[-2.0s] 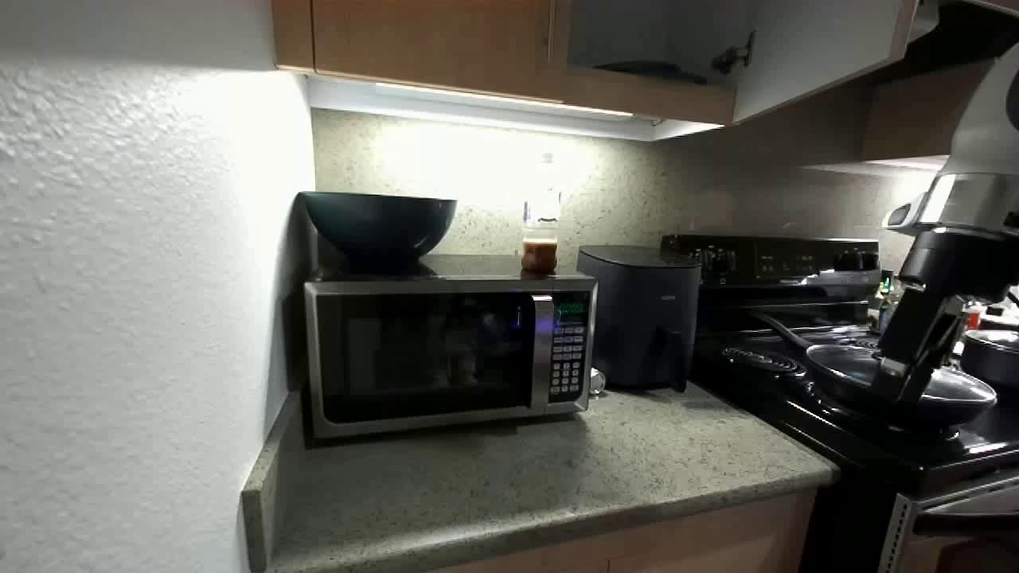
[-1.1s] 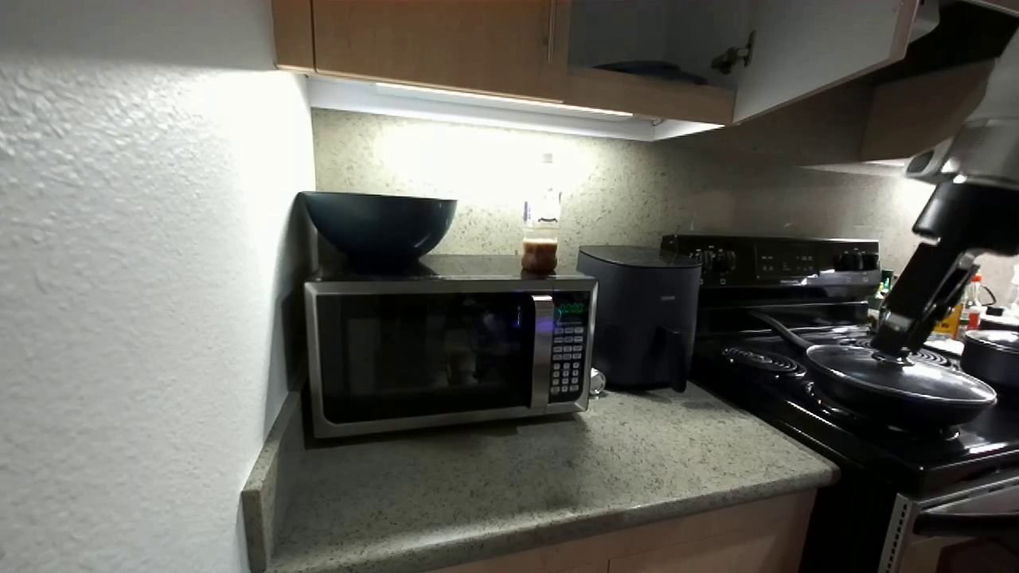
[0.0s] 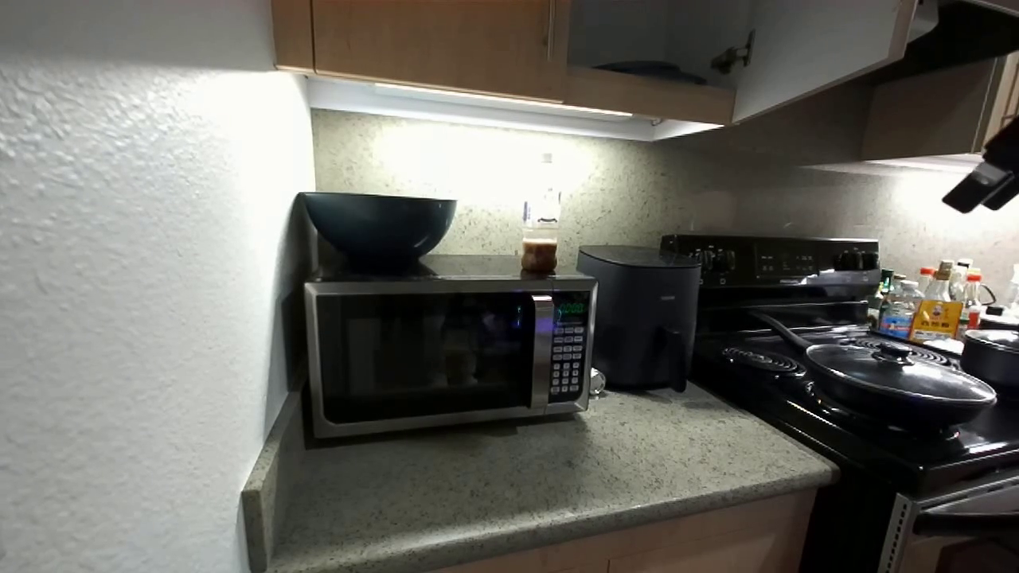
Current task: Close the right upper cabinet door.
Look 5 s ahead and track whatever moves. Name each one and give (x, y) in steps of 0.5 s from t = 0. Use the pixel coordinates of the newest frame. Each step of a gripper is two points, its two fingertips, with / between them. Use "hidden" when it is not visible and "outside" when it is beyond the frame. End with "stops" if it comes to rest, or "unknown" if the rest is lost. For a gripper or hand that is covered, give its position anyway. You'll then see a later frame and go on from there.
black robot gripper: (952, 207)/(990, 207) (915, 29)/(949, 8) outside outside outside outside outside outside outside outside outside

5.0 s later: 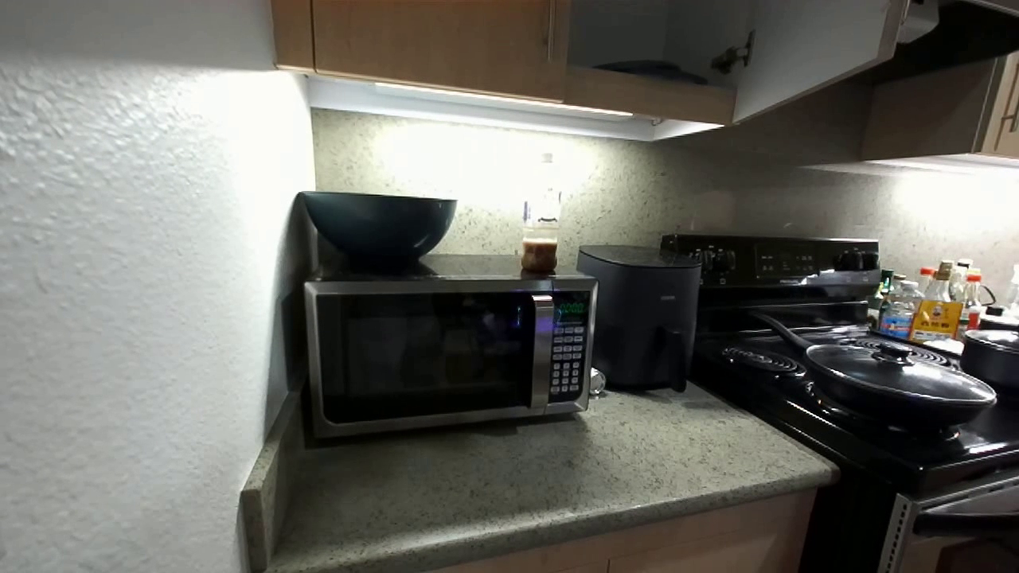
wooden cabinet door with metal handle: (812, 46) (793, 48) (773, 50) (758, 51) (758, 51) (757, 51) (754, 51) (750, 51) (732, 51) (707, 51) (690, 52)

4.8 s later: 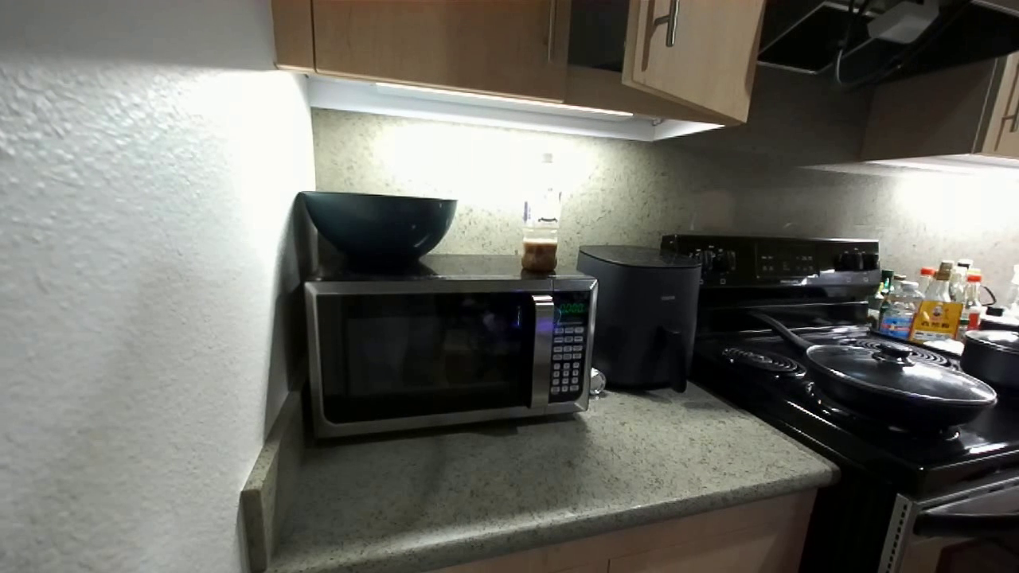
wooden cabinet door with metal handle: (694, 51) (684, 53) (674, 55) (666, 56) stops

